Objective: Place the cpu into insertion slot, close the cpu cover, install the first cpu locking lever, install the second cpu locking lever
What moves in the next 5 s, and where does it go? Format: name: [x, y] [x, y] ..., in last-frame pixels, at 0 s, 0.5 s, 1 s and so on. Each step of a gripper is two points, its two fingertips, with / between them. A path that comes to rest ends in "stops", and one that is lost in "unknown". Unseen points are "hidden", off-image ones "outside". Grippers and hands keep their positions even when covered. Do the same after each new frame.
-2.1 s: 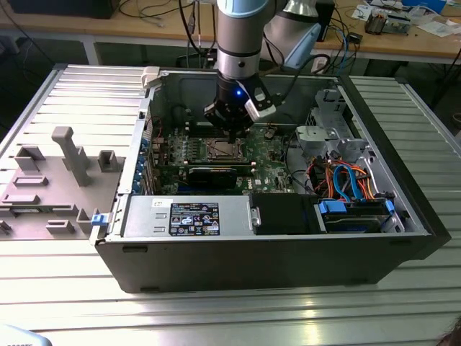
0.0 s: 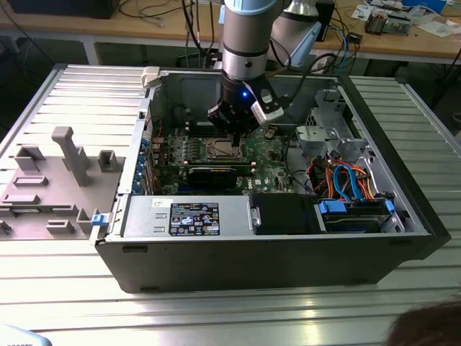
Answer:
gripper: [235, 145]/[235, 145] [235, 144]/[235, 144] [236, 144]/[235, 144] [236, 145]/[236, 145] [237, 145]/[236, 145] [237, 145]/[236, 145] [237, 148]/[236, 148] [235, 151]/[235, 151] [231, 154]/[231, 154] stops

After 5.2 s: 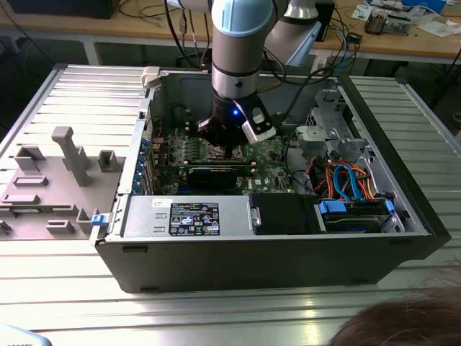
gripper: [228, 156]/[228, 156] [228, 156]/[228, 156] [228, 157]/[228, 157] [228, 157]/[227, 157] [227, 157]/[227, 157] [226, 158]/[226, 158] [220, 159]/[220, 159] [215, 161]/[215, 161] [210, 162]/[210, 162] [203, 161]/[202, 161] [205, 154]/[204, 154]

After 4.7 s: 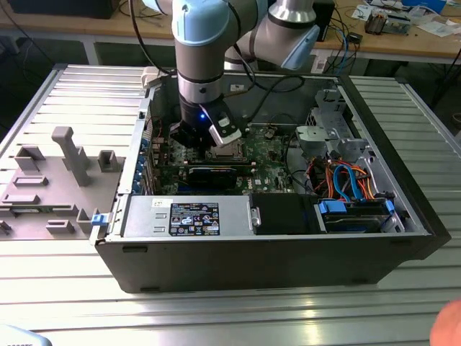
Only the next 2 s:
gripper: [203, 157]/[202, 157] [209, 152]/[208, 152] [215, 150]/[215, 150] [222, 148]/[222, 148] [226, 145]/[226, 145]

